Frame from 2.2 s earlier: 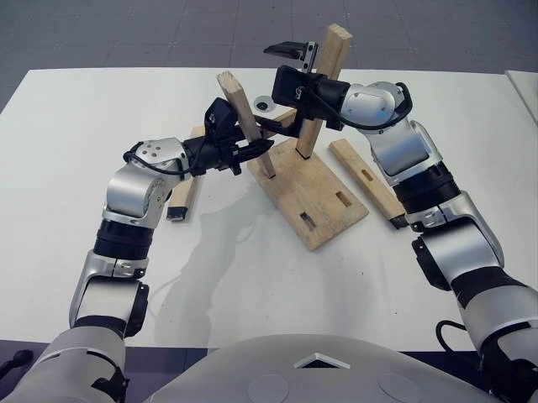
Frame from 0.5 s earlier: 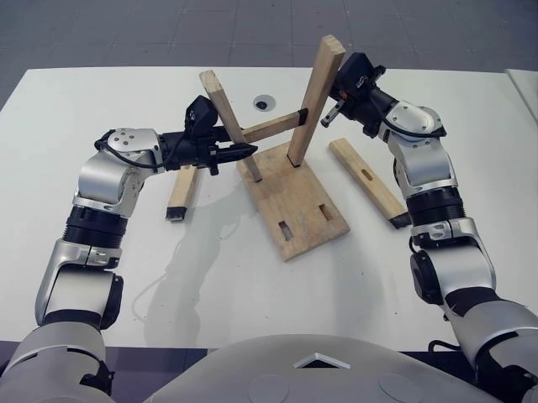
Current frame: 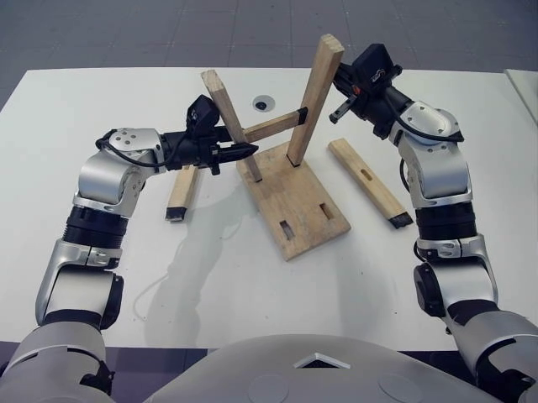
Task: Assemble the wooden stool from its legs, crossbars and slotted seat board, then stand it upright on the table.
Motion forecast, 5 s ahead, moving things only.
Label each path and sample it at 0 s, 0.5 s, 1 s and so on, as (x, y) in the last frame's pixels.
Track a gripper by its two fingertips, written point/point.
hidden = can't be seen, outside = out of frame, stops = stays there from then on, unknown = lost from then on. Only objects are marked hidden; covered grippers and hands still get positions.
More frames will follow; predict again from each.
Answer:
slotted wooden seat board: (292, 199) (293, 198) (294, 198) (282, 200) (263, 205) stops
wooden stool leg: (233, 125) (233, 125) (234, 124) (228, 121) (219, 115) stops
wooden stool leg: (315, 100) (316, 100) (316, 98) (313, 104) (312, 115) stops
wooden crossbar with black tape: (276, 125) (276, 125) (276, 124) (271, 126) (265, 129) stops
wooden crossbar with black ends: hidden hidden hidden hidden (130, 170) hidden hidden (130, 170) (130, 170) (120, 147) (90, 39)
left gripper: (259, 148)/(245, 132) (260, 148)/(246, 132) (255, 148)/(235, 127) outside outside (247, 0)/(178, 0) outside outside (136, 153)/(95, 152) (123, 161)/(103, 158) (102, 65)/(80, 61)
right gripper: (323, 67)/(332, 61) (339, 91)/(348, 86) (342, 150)/(351, 147) (355, 114)/(367, 111) (385, 6)/(400, 2) (296, 0)/(326, 0) (332, 0)/(371, 0) (373, 20)/(421, 21) (384, 97)/(431, 100) (378, 107)/(421, 108) (392, 35)/(422, 46)

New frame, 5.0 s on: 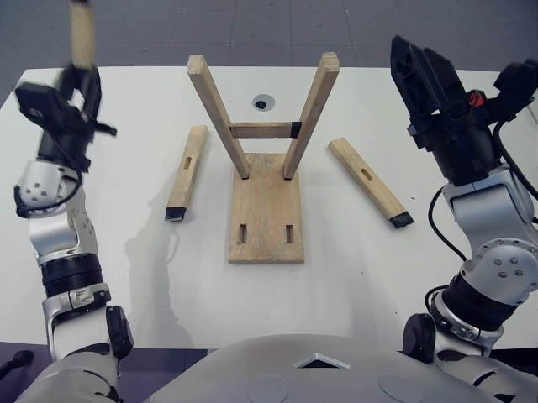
wooden crossbar with black ends: (82, 40) (205, 26) (289, 21) (295, 22) hidden hidden (384, 154) stops
left gripper: (95, 65)/(72, 63) (204, 56)/(183, 37) (277, 56)/(258, 25) (279, 61)/(260, 29) (259, 68)/(225, 18) (215, 42)/(148, 8) (165, 3)/(60, 1) (163, 0)/(57, 0) (164, 0)/(58, 0) stops
right gripper: (395, 36)/(425, 48) (346, 14)/(373, 19) (314, 0)/(338, 0) (328, 0)/(348, 0) outside outside (389, 128)/(403, 121) (380, 133)/(393, 126) (372, 108)/(397, 103) (365, 80)/(402, 78) (367, 118)/(400, 114)

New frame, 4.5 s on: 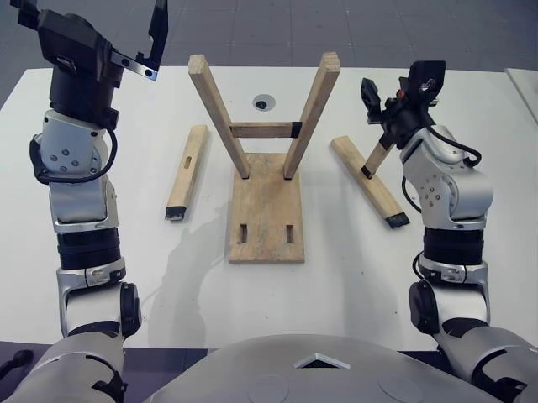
wooden crossbar with black ends: (381, 152) (381, 153) (381, 155) (382, 156) (384, 139) (442, 1) hidden hidden (276, 1) (261, 1) (246, 31)
wooden stool leg: (369, 182) (369, 182) (370, 183) (370, 183) (372, 167) (426, 23) hidden (289, 22) (251, 54) (238, 61) (227, 84)
left gripper: (166, 0)/(59, 0) (168, 2)/(61, 0) (170, 4)/(63, 0) (171, 7)/(65, 0) (172, 4)/(65, 0) outside (289, 37)/(269, 43) (299, 23)/(280, 34) (295, 28)/(277, 39) (273, 33)/(258, 43) (252, 61)/(237, 64)
right gripper: (364, 78)/(402, 76) (367, 121)/(400, 117) (370, 164)/(398, 157) (372, 207)/(396, 197) (371, 190)/(395, 184) (403, 50)/(436, 49) (350, 11)/(374, 10) (304, 71)/(333, 63) (289, 117)/(312, 101) (289, 132)/(307, 113) (298, 154)/(311, 133)

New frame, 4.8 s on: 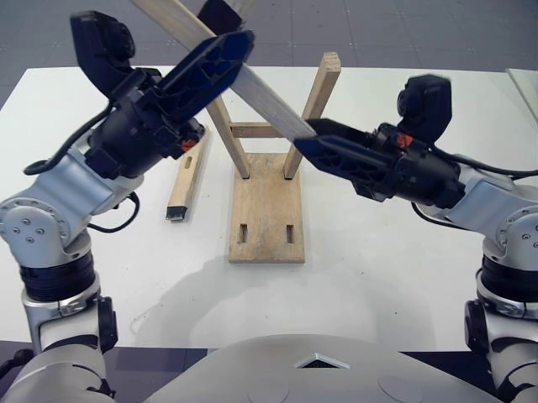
slotted wooden seat board: (266, 207) (267, 207) (268, 207) (269, 206) (270, 202) (270, 198) stops
wooden stool leg: (312, 115) (312, 115) (313, 115) (311, 113) (308, 108) (305, 103) stops
wooden crossbar with black tape: (266, 130) (266, 130) (266, 130) (266, 128) (263, 124) (261, 120) stops
wooden crossbar with black ends: (241, 1) (252, 76) (263, 151) (271, 197) (275, 200) (279, 203) stops
wooden stool leg: (230, 66) (222, 112) (215, 157) (212, 187) (216, 195) (220, 203) stops
wooden stool leg: (187, 173) (187, 173) (187, 173) (187, 173) (187, 173) (187, 173) (187, 173) (187, 173) (187, 173) (117, 50) (236, 13)
left gripper: (254, 33)/(238, 41) (250, 104)/(237, 99) (245, 175)/(235, 157) (244, 220)/(235, 194) (247, 227)/(235, 199) (250, 234)/(235, 205) (215, 222)/(192, 186) (196, 210)/(170, 185) (192, 201)/(168, 200) (137, 86)/(110, 93) (223, 78)/(203, 70)
right gripper: (293, 141)/(307, 120) (304, 174)/(316, 151) (314, 207)/(326, 183) (320, 227)/(331, 202) (318, 228)/(330, 205) (316, 230)/(330, 207) (315, 232)/(330, 210) (315, 232)/(331, 210) (315, 229)/(331, 208) (366, 100)/(375, 100) (337, 34)/(331, 54)

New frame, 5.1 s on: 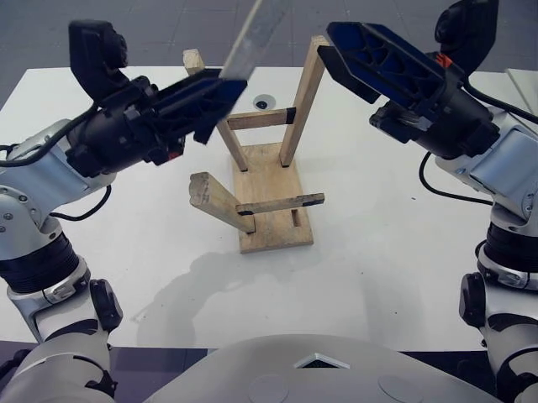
slotted wooden seat board: (271, 197) (271, 197) (271, 197) (271, 197) (271, 197) (273, 197) (278, 195) (280, 176) (281, 172) (281, 171) (282, 167)
wooden stool leg: (216, 111) (216, 111) (216, 111) (216, 111) (217, 110) (226, 107) (248, 99) (264, 79) (269, 74) (271, 73) (274, 70)
wooden stool leg: (304, 102) (304, 102) (304, 102) (304, 102) (305, 102) (314, 104) (335, 108) (343, 96) (346, 93) stops
wooden crossbar with black tape: (261, 119) (261, 119) (261, 119) (261, 119) (261, 119) (270, 118) (290, 117) (301, 99) (305, 96) (307, 94) (308, 92)
wooden crossbar with black ends: (280, 204) (280, 204) (280, 204) (280, 204) (280, 204) (279, 203) (278, 201) (273, 173) (272, 167) (270, 166) (268, 160)
wooden stool leg: (221, 205) (221, 205) (221, 205) (221, 205) (221, 204) (221, 198) (222, 186) (223, 151) (223, 142) (222, 141) (222, 136)
wooden stool leg: (269, 10) (294, 25) (318, 39) (343, 54) (361, 127) (363, 174) (343, 181) (333, 164) (331, 160) (329, 159) (324, 156)
left gripper: (247, 81)/(230, 70) (238, 86)/(222, 71) (228, 92)/(215, 72) (219, 97)/(208, 73) (227, 145)/(207, 126) (239, 169)/(212, 152) (254, 156)/(225, 139) (214, 102)/(169, 75) (219, 18)/(142, 12) (274, 142)/(273, 81) (288, 185)/(300, 148)
right gripper: (328, 24)/(318, 48) (321, 31)/(320, 47) (315, 38)/(322, 46) (308, 44)/(324, 44) (320, 144)/(329, 131) (320, 206)/(325, 184) (306, 212)/(308, 190) (298, 192)/(304, 171) (295, 188)/(303, 166) (294, 187)/(303, 166) (291, 183)/(301, 162)

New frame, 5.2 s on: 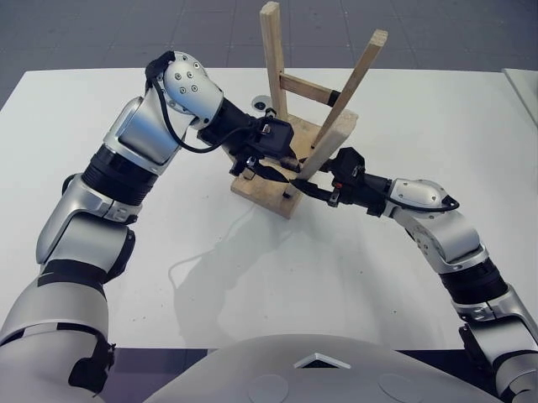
slotted wooden seat board: (282, 165) (276, 165) (270, 164) (268, 163) (269, 163) (273, 164) (274, 164) (273, 162) (275, 158) (260, 161) (256, 165)
wooden stool leg: (276, 67) (261, 68) (250, 68) (247, 68) (248, 68) (254, 71) (260, 75) (261, 72) (267, 64) (270, 65) (297, 80)
wooden stool leg: (349, 89) (335, 84) (325, 80) (323, 79) (324, 79) (328, 83) (330, 88) (330, 86) (339, 81) (333, 95) (314, 132)
wooden crossbar with black tape: (309, 90) (296, 87) (286, 85) (283, 85) (285, 85) (289, 88) (294, 92) (295, 88) (301, 82) (297, 93) (298, 110)
wooden crossbar with black ends: (266, 156) (264, 156) (261, 154) (260, 153) (261, 153) (263, 153) (264, 153) (262, 151) (263, 148) (220, 138) (204, 123)
wooden stool leg: (223, 133) (217, 136) (213, 138) (212, 138) (211, 136) (215, 136) (220, 135) (218, 130) (220, 123) (190, 106) (197, 89)
wooden stool leg: (322, 154) (315, 159) (308, 158) (306, 156) (307, 156) (309, 157) (306, 156) (302, 153) (307, 151) (248, 158) (193, 147)
left gripper: (290, 182)/(298, 159) (289, 174)/(295, 157) (283, 171)/(291, 153) (283, 177)/(294, 147) (290, 150)/(284, 106) (293, 106)/(282, 99) (277, 79)/(293, 137) (245, 51)/(226, 94) (217, 9)/(90, 16) outside outside
right gripper: (289, 181)/(300, 160) (285, 183)/(298, 162) (281, 183)/(295, 161) (279, 182)/(293, 160) (280, 182)/(294, 161) (283, 183)/(296, 162) (283, 182)/(297, 160) (288, 182)/(303, 157) (306, 186)/(325, 156) (248, 142)/(281, 94) outside

